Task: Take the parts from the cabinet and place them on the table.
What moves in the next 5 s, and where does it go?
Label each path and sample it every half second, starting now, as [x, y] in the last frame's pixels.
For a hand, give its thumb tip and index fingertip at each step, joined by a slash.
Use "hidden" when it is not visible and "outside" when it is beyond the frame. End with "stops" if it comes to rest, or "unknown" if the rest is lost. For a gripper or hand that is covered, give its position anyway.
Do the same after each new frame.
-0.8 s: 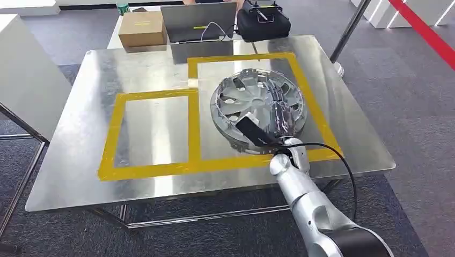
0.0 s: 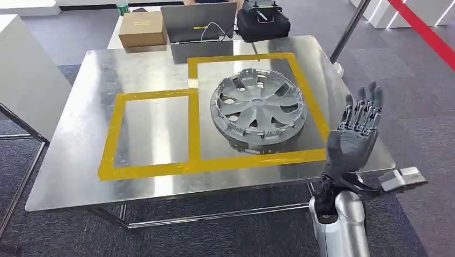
right robot hand: [334, 133]/[378, 88] [373, 159]/[395, 102] [412, 185]/[411, 117] [451, 211]/[428, 131] [447, 207]/[425, 129] outside outside outside outside outside outside

